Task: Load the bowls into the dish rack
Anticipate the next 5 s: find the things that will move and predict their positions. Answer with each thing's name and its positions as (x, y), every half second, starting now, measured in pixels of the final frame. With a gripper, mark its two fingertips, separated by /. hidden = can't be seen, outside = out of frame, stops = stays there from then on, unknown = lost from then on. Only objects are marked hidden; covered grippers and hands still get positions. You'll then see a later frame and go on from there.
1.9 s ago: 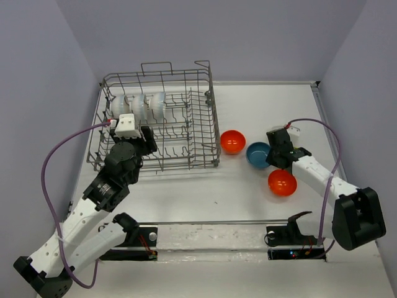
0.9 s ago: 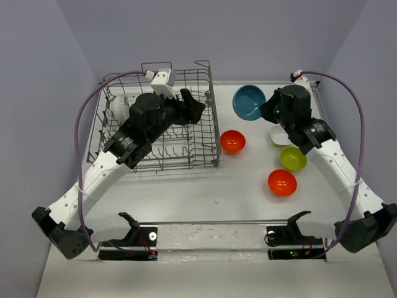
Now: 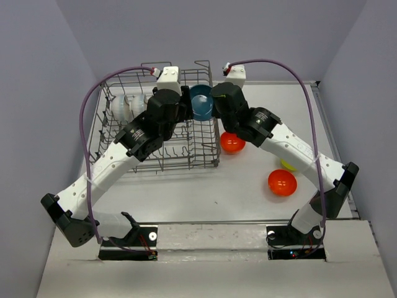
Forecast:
blue bowl: (201, 102) (198, 106) (198, 106) (197, 106) (197, 107) (197, 107) (196, 107) hidden hidden hidden (110, 120)
robot's left gripper: (176, 102)/(190, 102) (176, 101)/(186, 101) (178, 102)/(184, 101) (181, 103)/(183, 103) (182, 104)/(182, 104) (181, 105)/(181, 105) (179, 104)/(179, 104) (159, 103)/(159, 103) (124, 105)/(124, 105) (109, 112)/(109, 112) (102, 117)/(102, 117)
robot's right gripper: (217, 100)/(217, 100) (215, 102)/(215, 102) (213, 103)/(213, 103) (213, 102)/(213, 102) (212, 102)/(214, 102) (209, 103)/(218, 103) (212, 97)/(223, 97) (219, 109)/(230, 110) (212, 125)/(222, 125) (212, 130)/(212, 129) (216, 125)/(216, 125)

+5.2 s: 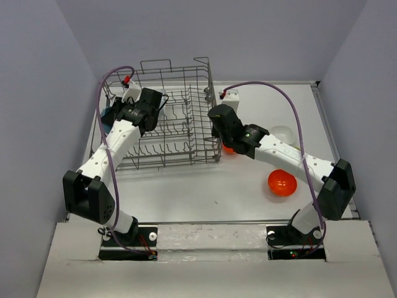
blue bowl: (110, 120) (109, 122) (108, 123) (107, 126) (106, 129) (105, 133) (108, 134) (112, 135) stops
robot's left gripper: (103, 120)/(103, 120) (103, 121)/(103, 121) (102, 121)/(102, 121) (104, 126)/(104, 126) (102, 124)/(102, 124) (100, 128)/(100, 128) (105, 127)/(105, 127) (107, 129)/(107, 129) stops
robot's right gripper: (217, 123)/(217, 123) (220, 118)/(220, 118) (222, 117)/(222, 117) (224, 116)/(224, 116) stops

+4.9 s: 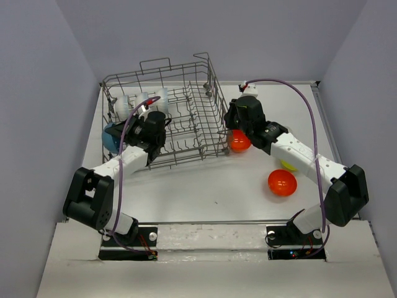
blue bowl: (112, 138) (115, 138) (117, 138) (119, 139) (118, 139) (117, 140) (117, 141) (115, 142) (116, 142) (118, 142) (120, 142)
robot's left gripper: (107, 130)/(107, 130) (112, 130)/(112, 130) (115, 130)/(115, 130) (117, 131)/(117, 131) (115, 131)/(115, 131) (113, 132)/(113, 132) (114, 133)/(114, 133) (112, 134)/(112, 134) (113, 134)/(113, 134) (116, 134)/(116, 134) (119, 133)/(119, 133)

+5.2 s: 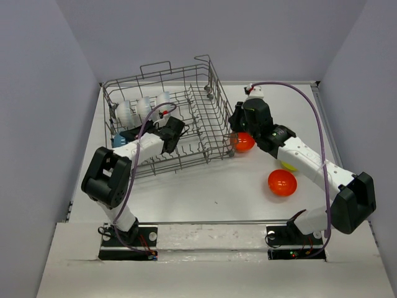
robot's left gripper: (122, 134)/(122, 134) (125, 136)/(125, 136) (131, 135)/(132, 137) (132, 135)/(133, 137) (127, 135)/(127, 135) (116, 131)/(116, 131) (118, 133)/(118, 133) (117, 129)/(117, 129) (116, 131)/(116, 131) stops

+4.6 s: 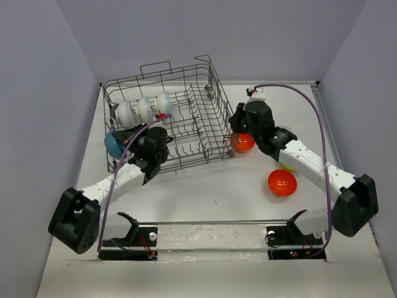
robot's left gripper: (114, 133)/(114, 133) (117, 134)/(117, 134) (122, 133)/(122, 133) (125, 133)/(125, 133) (125, 134)/(125, 134) (122, 136)/(122, 136) (121, 137)/(121, 137) (117, 138)/(117, 138) (116, 139)/(116, 139) (114, 139)/(114, 139) (114, 141)/(114, 141)
robot's right gripper: (231, 119)/(231, 119) (231, 119)/(231, 119) (231, 119)/(231, 119) (231, 119)/(231, 119) (231, 119)/(231, 119) (231, 119)/(231, 119) (231, 119)/(231, 119) (231, 119)/(231, 119) (231, 119)/(231, 119) (231, 118)/(232, 118) (235, 121)/(244, 122)

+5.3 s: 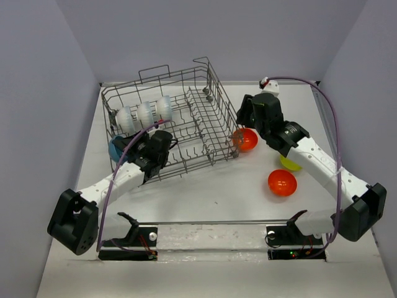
robot's left gripper: (114, 141)/(114, 141) (114, 142)/(114, 142) (114, 142)/(114, 142) (119, 143)/(119, 143) (122, 142)/(122, 142) (123, 142)/(123, 142) (124, 142)/(124, 142) (125, 143)/(125, 143) (126, 143)/(126, 143) (126, 143)/(128, 146) (126, 143)/(130, 148)
robot's right gripper: (239, 112)/(249, 113) (233, 105)/(238, 105) (222, 112)/(226, 112) (220, 114)/(224, 114) (231, 109)/(237, 109) (235, 115)/(241, 115) (234, 119)/(234, 119) stops

